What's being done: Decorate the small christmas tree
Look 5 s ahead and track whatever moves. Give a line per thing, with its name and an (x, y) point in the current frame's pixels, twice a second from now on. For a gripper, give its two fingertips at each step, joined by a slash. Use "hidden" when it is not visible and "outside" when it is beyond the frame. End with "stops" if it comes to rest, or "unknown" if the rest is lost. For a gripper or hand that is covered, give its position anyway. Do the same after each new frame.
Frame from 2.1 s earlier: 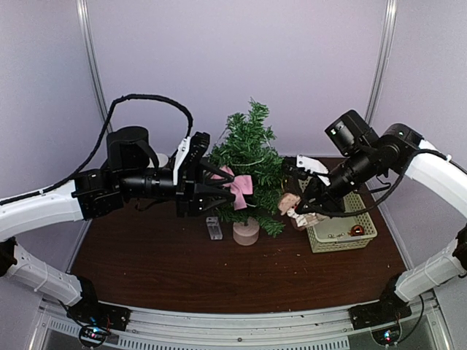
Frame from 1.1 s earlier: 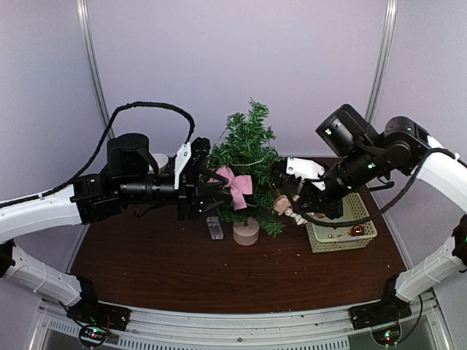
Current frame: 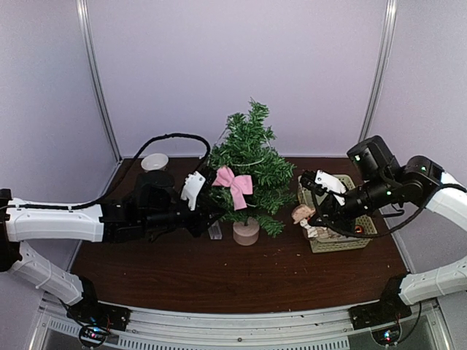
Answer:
snowman ornament: (314, 223) (312, 228) (307, 231) (297, 231) (289, 233) (288, 231) (289, 230) stops
small christmas tree: (248, 174) (244, 174) (240, 175) stops
pink bow: (234, 186) (218, 177) (207, 172) (205, 174) (206, 174) hidden hidden hidden hidden (208, 172) (208, 172)
clear battery box: (215, 228) (211, 218) (209, 211) (210, 213) (211, 212) (211, 212) (208, 215) (212, 211) (210, 212) (209, 213) (212, 210)
robot's left gripper: (219, 206)/(224, 211) (212, 198)/(212, 198) (202, 188)/(202, 188) (194, 181)/(204, 188) (189, 165)/(194, 177) (250, 176)/(253, 187) (257, 187)/(260, 196) (263, 191)/(265, 200) (264, 195)/(265, 198) (261, 194)/(264, 201) (263, 200)/(263, 200)
robot's right gripper: (310, 223)/(310, 222) (308, 227)/(309, 226) (303, 230)/(303, 229) (291, 231)/(291, 230) (284, 232)/(284, 231) (286, 232)/(286, 230) (288, 231)/(288, 229) (286, 230)/(286, 228) stops

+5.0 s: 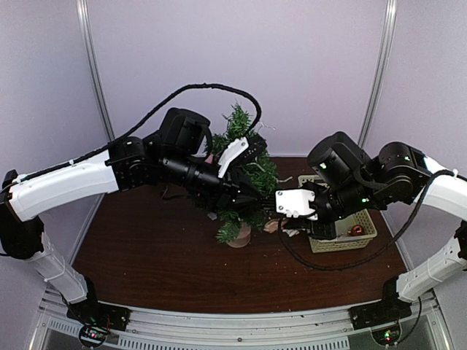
snowman ornament: (288, 227) (287, 225) (287, 224) (287, 222) (283, 217) (279, 209) (277, 206) (274, 208) (273, 212) (269, 213) (264, 215)
robot's left gripper: (263, 200)/(263, 200) (259, 191)/(262, 197) (261, 187)/(265, 193) (266, 193)/(267, 194) (264, 189)/(264, 189) (258, 184)/(258, 184) (257, 181)/(257, 181) (253, 182)/(253, 182) (249, 180)/(253, 186) (246, 179)/(253, 187) (244, 177)/(252, 188)
robot's right gripper: (286, 226)/(286, 224) (286, 223)/(286, 221) (287, 224)/(287, 223) (286, 222)/(286, 220) (284, 213)/(284, 212) (276, 209)/(277, 208) (275, 205)/(276, 203) (272, 208)/(272, 207) (271, 212)/(271, 211) (270, 216)/(271, 212) (270, 222)/(272, 209)

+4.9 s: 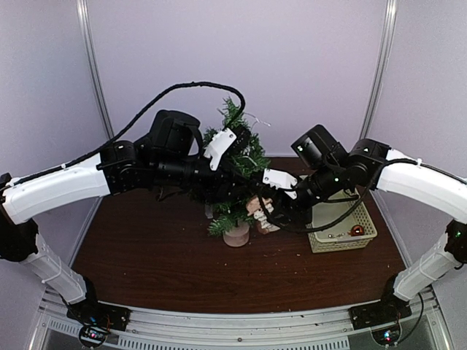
snowman ornament: (264, 214) (262, 216) (254, 221) (249, 225) (248, 225) (247, 225) (247, 225) (238, 225) (226, 224) stops
robot's left gripper: (244, 177)/(252, 187) (243, 178)/(253, 191) (231, 172)/(243, 191) (213, 170)/(226, 187) (178, 174)/(191, 181) (184, 183)/(199, 188) (188, 184)/(203, 188) (190, 188)/(205, 191) (193, 182)/(207, 184) (198, 180)/(211, 183) (189, 175)/(206, 179)
robot's right gripper: (269, 221)/(271, 210) (273, 223)/(275, 206) (280, 214)/(284, 195) (287, 191)/(295, 176) (287, 177)/(297, 171) (275, 179)/(281, 178) (276, 188)/(277, 188) (278, 195)/(278, 195) (275, 200)/(275, 200) (275, 200)/(277, 200) (308, 181)/(318, 180)

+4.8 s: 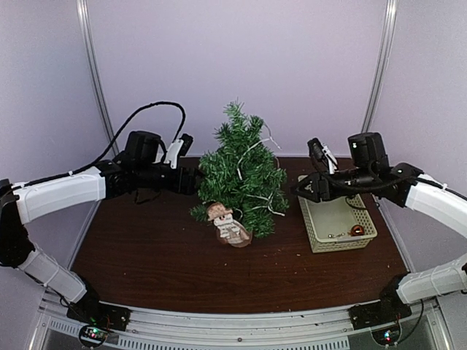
red bauble: (357, 231) (357, 231) (357, 231) (357, 231) (356, 231) (344, 224) (338, 221) (337, 221) (337, 221) (337, 222) (338, 206)
robot's left gripper: (194, 178)/(209, 181) (175, 173)/(194, 178) (170, 178)/(189, 183) (168, 178)/(187, 183) (166, 177)/(186, 182) (165, 176)/(185, 181) (165, 177)/(185, 182) (165, 176)/(185, 182) (167, 171)/(186, 177) (167, 172)/(186, 177) (168, 167)/(187, 174)
robot's right gripper: (292, 190)/(300, 189) (334, 190)/(348, 190) (347, 214)/(364, 210) (347, 226)/(366, 225) (345, 229)/(364, 229) (336, 222)/(352, 224) (331, 209)/(352, 209) (330, 221)/(348, 215) (330, 221)/(344, 214) (331, 223)/(342, 217) (332, 215)/(342, 211)

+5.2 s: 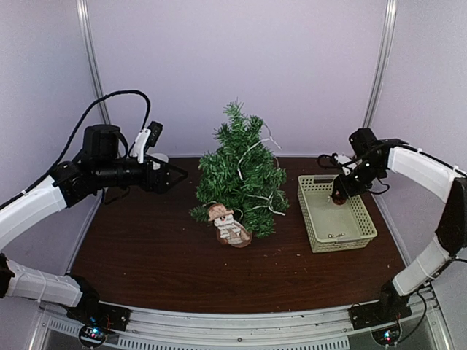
red bauble: (339, 198) (317, 178) (299, 172) (275, 160) (280, 160) (289, 164) (284, 164) (278, 163) (283, 170) (286, 172) (287, 172)
robot's left gripper: (168, 166)/(187, 174) (161, 151)/(179, 165) (167, 154)/(183, 171) (176, 158)/(192, 177) (178, 154)/(194, 174) (180, 155)/(195, 175) (188, 156)/(203, 181) (194, 159)/(208, 186) (198, 157)/(212, 185) stops
robot's right gripper: (334, 198)/(344, 194) (318, 172)/(326, 169) (296, 174)/(303, 166) (282, 152)/(288, 141) (265, 165)/(273, 152) (290, 165)/(301, 154) (279, 160)/(289, 151) (274, 164)/(285, 155) (279, 175)/(290, 165) (285, 172)/(295, 162) (284, 175)/(294, 165)

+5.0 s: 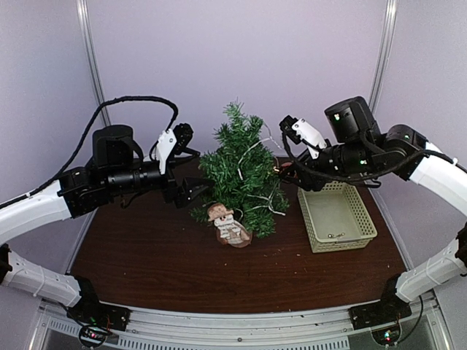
robot's left gripper: (200, 155)/(214, 183) (199, 155)/(214, 183) (199, 155)/(214, 183) (223, 170)/(229, 194) (266, 180)/(267, 190) (269, 170)/(270, 179) (265, 171)/(266, 178) (266, 168)/(267, 174) (267, 169)/(267, 173) (267, 170)/(267, 170) (262, 169)/(262, 169)

